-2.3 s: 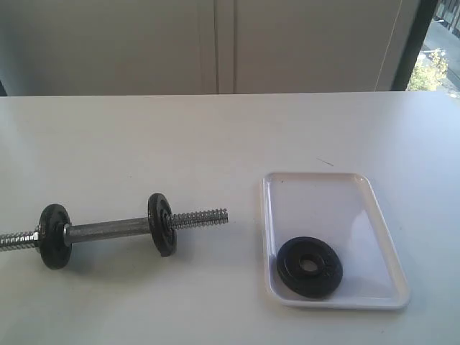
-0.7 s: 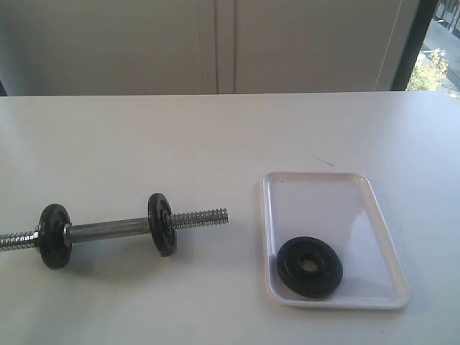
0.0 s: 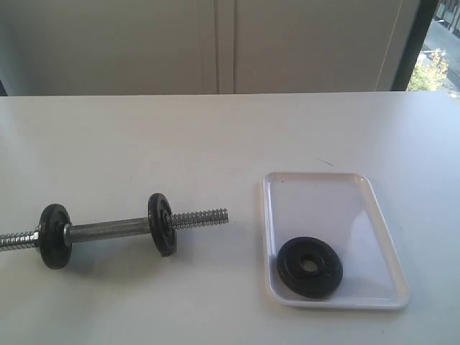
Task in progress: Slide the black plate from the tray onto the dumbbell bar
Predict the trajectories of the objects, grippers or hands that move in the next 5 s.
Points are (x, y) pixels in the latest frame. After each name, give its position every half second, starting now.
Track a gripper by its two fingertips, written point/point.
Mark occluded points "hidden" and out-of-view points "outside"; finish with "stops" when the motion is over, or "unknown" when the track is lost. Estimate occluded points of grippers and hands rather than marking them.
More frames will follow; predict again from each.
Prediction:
robot's left gripper: outside outside outside outside outside outside (66, 152)/(68, 153) (86, 166)/(86, 169) (93, 174)/(91, 193) (112, 179)/(107, 218) (127, 191)/(123, 227)

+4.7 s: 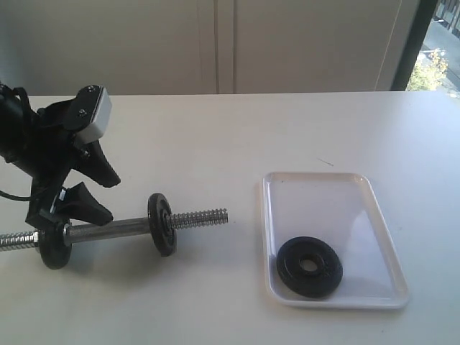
robot's left gripper: (114, 185)/(110, 222) (129, 200)/(125, 235) (132, 218)/(129, 251) (136, 227)/(133, 258) (139, 225)/(137, 254) (138, 221)/(137, 250) (139, 230)/(138, 258) (140, 234)/(140, 251) (140, 237)/(140, 253) (141, 239)/(140, 255) (138, 234)/(137, 251)

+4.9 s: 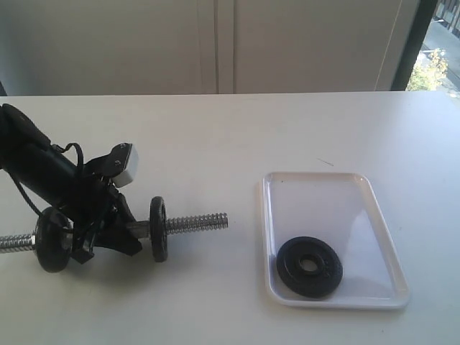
robot's left gripper: (140, 237)/(139, 253) (136, 228)/(136, 244) stops
robot's right gripper: outside outside outside (440, 195)/(440, 195) (362, 192)/(362, 192) (312, 225)/(312, 225) (286, 248)/(327, 207) (284, 254)/(327, 208) (287, 289)/(328, 243) (288, 298)/(328, 253) (289, 298)/(332, 258)

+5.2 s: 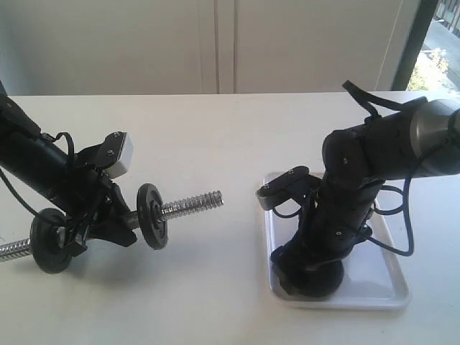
black weight plate: (311, 267) (317, 242) (304, 215) (291, 189) (276, 170) (266, 163) (253, 162) (238, 175) (228, 186) (232, 177) (233, 176)
robot's right gripper: (289, 295)/(335, 261) (293, 267)/(337, 231) (300, 238)/(346, 201) (273, 207)/(317, 189) (250, 158)/(275, 171) (246, 151)/(269, 174) (228, 157)/(252, 179) (224, 163)/(247, 186) (207, 178)/(232, 201) (213, 165)/(237, 192) (214, 165)/(237, 191)

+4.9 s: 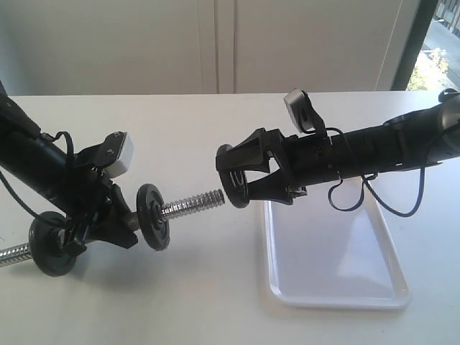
black weight plate: (233, 176) (231, 178) (227, 183) (223, 189) (219, 195) (211, 199) (203, 202) (195, 206) (194, 205) (194, 204) (190, 203)
robot's right gripper: (214, 165)/(237, 191) (214, 165)/(237, 192) (206, 172)/(231, 197) (207, 183)/(230, 209) (203, 184)/(227, 210) (190, 191)/(216, 216) (189, 191)/(214, 216) (173, 196)/(201, 221) (172, 195)/(200, 221) (172, 195)/(200, 220) (168, 192)/(196, 219)

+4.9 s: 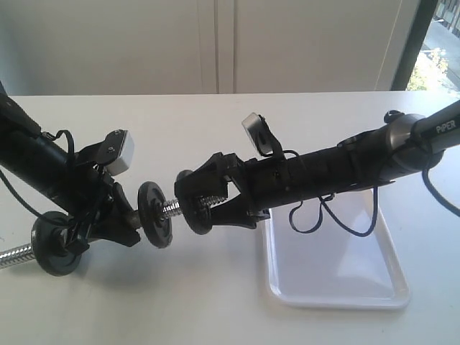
black weight plate: (193, 202) (180, 206) (174, 209) (170, 210) (169, 211) (167, 212) (164, 208) (163, 207) (165, 211) stops
robot's right gripper: (171, 192)/(199, 218) (155, 196)/(185, 222) (144, 201)/(178, 226) (143, 203)/(176, 225) (140, 203)/(175, 225) (140, 209)/(176, 230) (132, 227)/(166, 244) (145, 217)/(175, 238) (172, 243)/(194, 256) (217, 180)/(217, 180) (217, 118)/(217, 118)

